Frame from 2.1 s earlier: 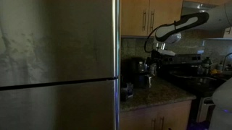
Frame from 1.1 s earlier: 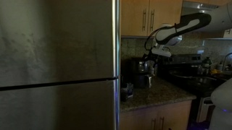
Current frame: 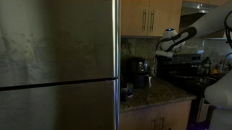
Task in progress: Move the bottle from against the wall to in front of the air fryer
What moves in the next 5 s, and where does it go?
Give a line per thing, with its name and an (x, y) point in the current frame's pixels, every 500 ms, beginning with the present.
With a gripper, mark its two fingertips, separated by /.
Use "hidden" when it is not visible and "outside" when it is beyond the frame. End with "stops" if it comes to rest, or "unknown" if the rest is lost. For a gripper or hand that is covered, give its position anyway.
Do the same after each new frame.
gripper: (167, 63)/(158, 61) (166, 63)/(158, 61) (171, 62)/(164, 60) (170, 58)/(162, 57) (165, 55)/(157, 54) (162, 60)/(155, 59) (159, 60)/(153, 60) (159, 60)/(152, 60) (158, 60)/(152, 60) (159, 59)/(153, 59) (158, 60)/(154, 59)

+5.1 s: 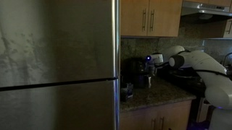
clear bottle with white label: (153, 69) (154, 69) (156, 70) (158, 71) (161, 72) (161, 74) (156, 76) (155, 77) (158, 78) (158, 80) (152, 83)
gripper: (157, 60)/(155, 60) (157, 60)/(155, 60) (158, 60)/(157, 59) (159, 60)/(157, 60) (161, 61)/(159, 61) (160, 64)/(159, 64) (155, 65)/(154, 65) (152, 64)/(150, 64) (158, 66)/(157, 66) (155, 67)/(154, 67) (149, 69)/(148, 69)

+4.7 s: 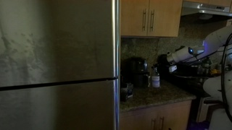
clear bottle with white label: (156, 81) (148, 84) (145, 72) (143, 71) (142, 74) (140, 73) (140, 74) (141, 77) (140, 79) (139, 80) (138, 81)
gripper: (153, 67)/(152, 68) (146, 70)/(146, 70) (146, 59)/(145, 59) (145, 58)/(144, 57) (143, 61)/(142, 61) (141, 59)/(140, 59) (140, 61)/(139, 61) (141, 65)/(139, 65) (138, 65)/(137, 66) (137, 67)/(136, 67) (137, 67)/(136, 67)

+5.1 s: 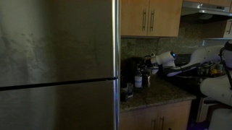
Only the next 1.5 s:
gripper: (136, 67)/(136, 67) (136, 67)/(135, 68) (139, 66)/(135, 67) (140, 63)/(136, 66)

